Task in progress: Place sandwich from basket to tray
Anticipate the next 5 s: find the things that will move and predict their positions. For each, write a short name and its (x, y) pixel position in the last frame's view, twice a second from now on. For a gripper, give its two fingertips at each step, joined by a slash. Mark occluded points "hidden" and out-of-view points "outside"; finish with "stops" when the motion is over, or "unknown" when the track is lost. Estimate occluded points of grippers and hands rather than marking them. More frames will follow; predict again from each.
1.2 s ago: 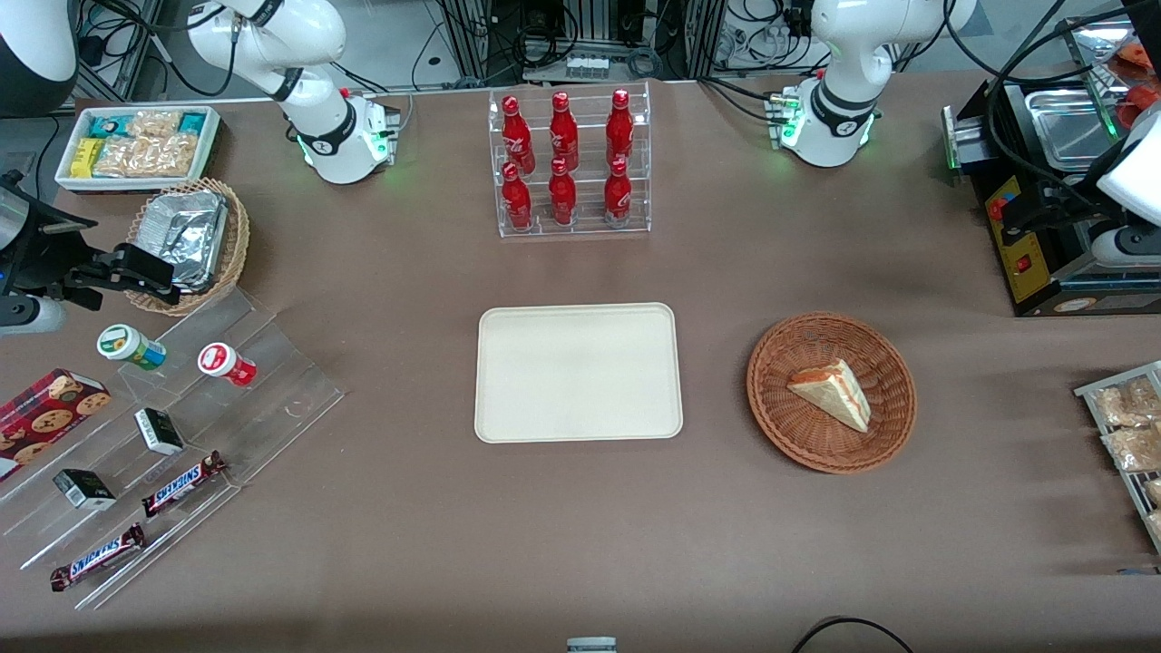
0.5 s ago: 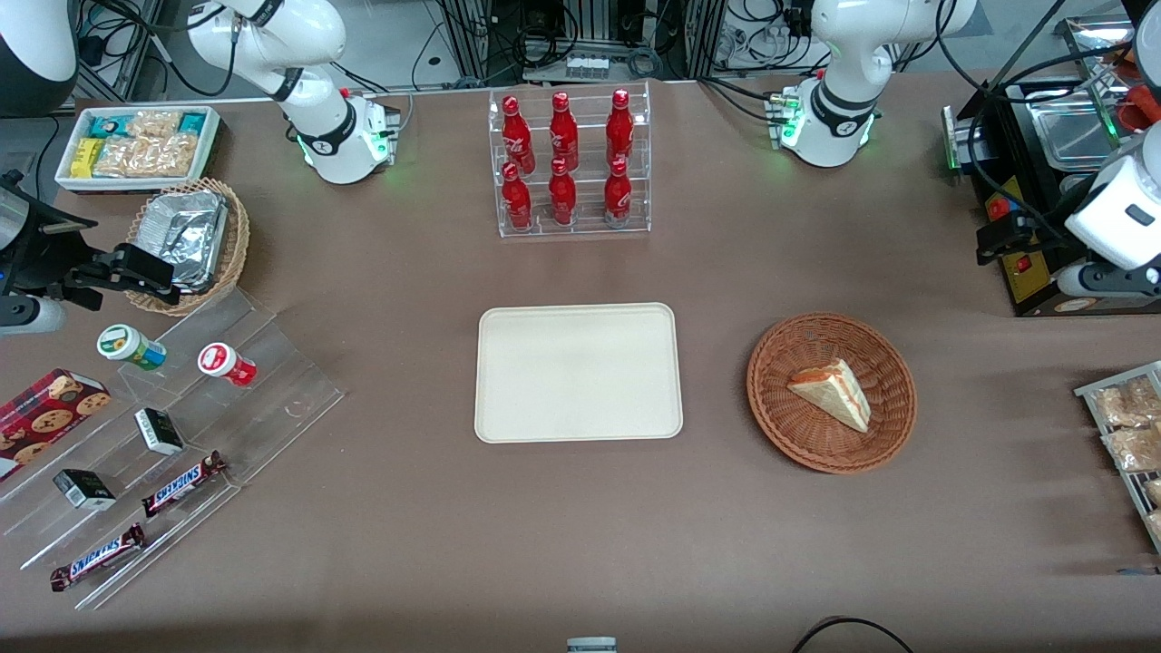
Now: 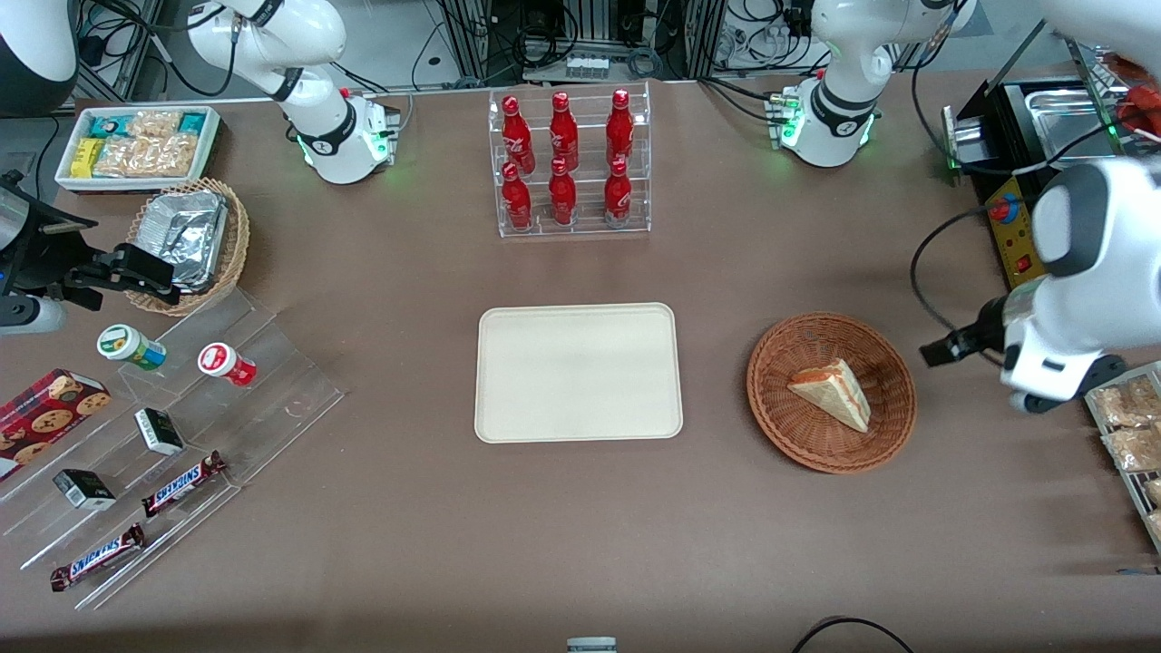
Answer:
triangular sandwich: (831, 392) (831, 392) (831, 392) (831, 392) (831, 392) (831, 392) (807, 382) (765, 364) (710, 359) (641, 381) (627, 386)
gripper: (927, 352)/(979, 325) (883, 397)/(915, 354) (862, 403)/(885, 358) (847, 405)/(866, 360) (830, 400)/(848, 357) (830, 391)/(841, 362) (836, 381)/(841, 371) (824, 342)/(830, 334) (703, 332)/(711, 328) (634, 358)/(643, 356) (624, 363)/(632, 361)

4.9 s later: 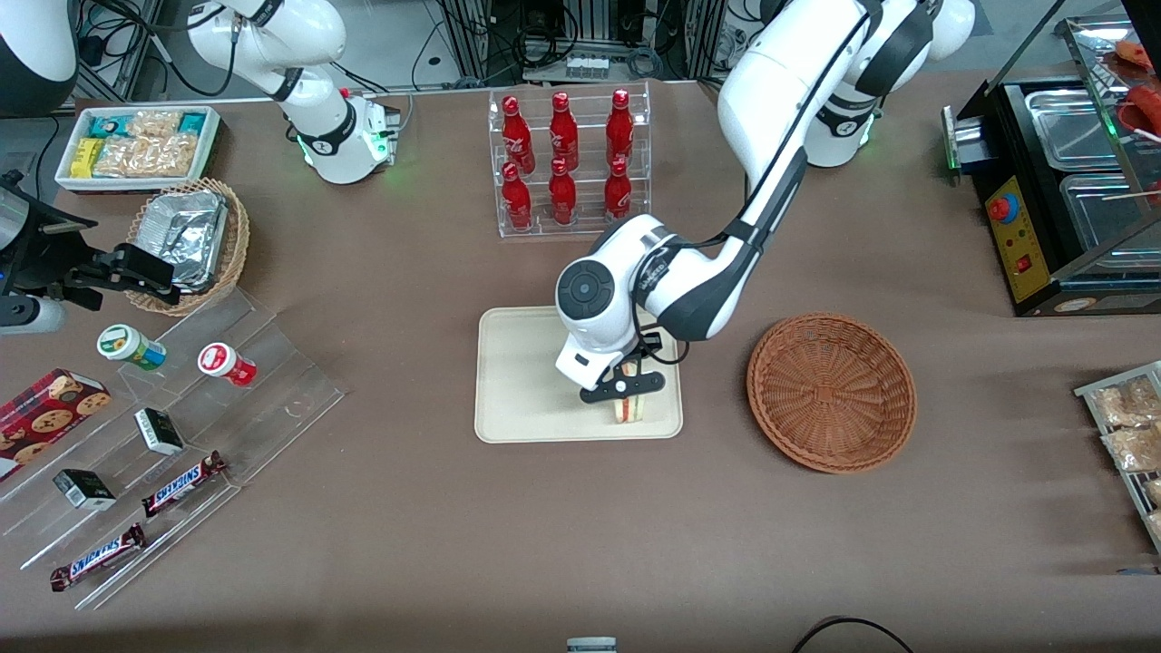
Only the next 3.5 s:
gripper: (626, 363)/(633, 361) (619, 363)/(627, 361) (614, 360)/(621, 359) (598, 368)/(637, 360) (683, 353)/(740, 328) (843, 293)/(912, 273) (943, 249)/(1016, 240) (926, 241)/(997, 235)

